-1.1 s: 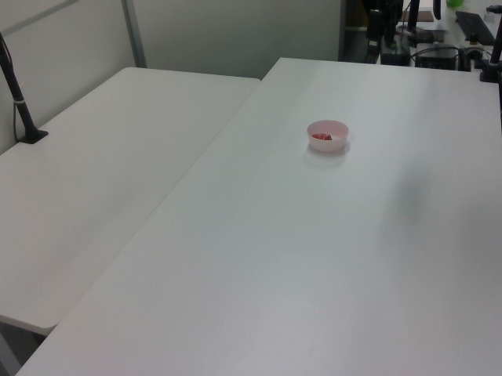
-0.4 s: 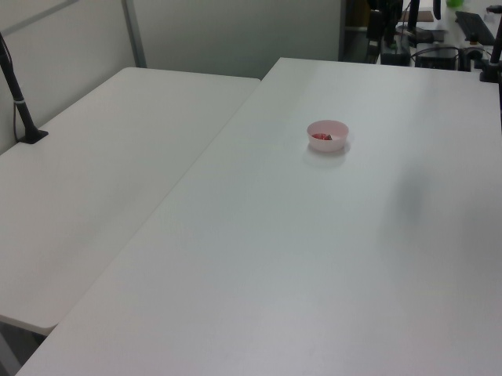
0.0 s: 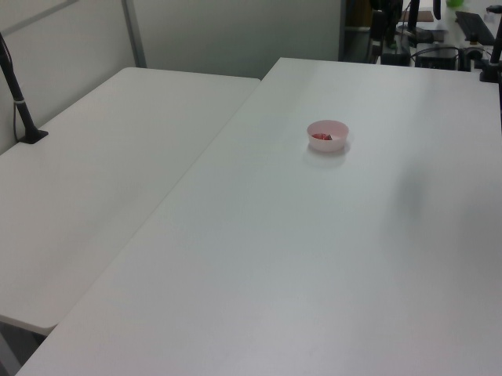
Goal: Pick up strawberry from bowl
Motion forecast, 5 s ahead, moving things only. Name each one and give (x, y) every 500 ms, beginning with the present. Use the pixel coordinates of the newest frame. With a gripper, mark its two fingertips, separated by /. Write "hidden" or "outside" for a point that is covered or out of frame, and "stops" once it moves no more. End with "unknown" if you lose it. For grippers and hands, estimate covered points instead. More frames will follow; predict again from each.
red strawberry: (323, 139) (323, 139) (323, 139) (323, 139) (322, 139) (323, 132) (333, 105) (346, 108) (347, 115) (352, 118) (352, 118)
black robot gripper: (374, 61)/(390, 45) (354, 70)/(373, 56) (332, 110)/(351, 95) (323, 132)/(341, 120) (316, 143)/(332, 133) (318, 136)/(327, 127) (330, 109)/(338, 100) (343, 111)/(349, 104) (342, 108)/(350, 98) (347, 83)/(361, 68) (363, 64)/(381, 49)

